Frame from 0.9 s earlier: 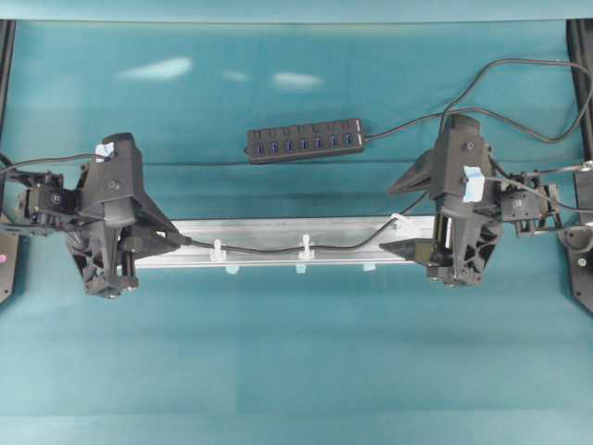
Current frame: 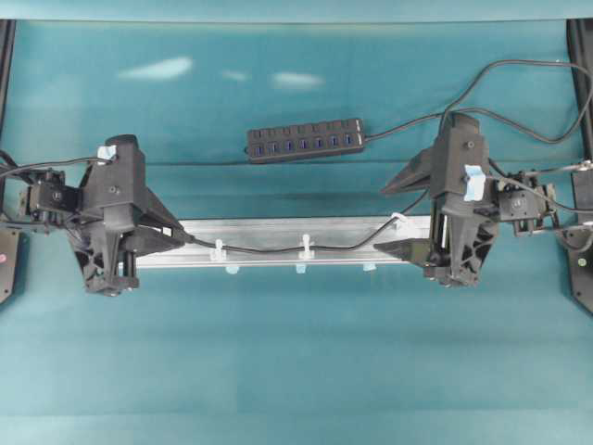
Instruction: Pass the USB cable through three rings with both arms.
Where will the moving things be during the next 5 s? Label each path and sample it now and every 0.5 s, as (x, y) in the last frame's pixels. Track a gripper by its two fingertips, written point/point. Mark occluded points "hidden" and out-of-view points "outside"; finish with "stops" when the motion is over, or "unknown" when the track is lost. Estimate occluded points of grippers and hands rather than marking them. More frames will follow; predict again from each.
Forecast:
robot's right gripper: (379, 252)/(387, 186) (379, 252)/(386, 186) (379, 250)/(387, 185) (378, 250)/(386, 185) (377, 250)/(384, 185) (388, 250)/(392, 182) (417, 245)/(420, 179) (413, 246)/(415, 181) stops

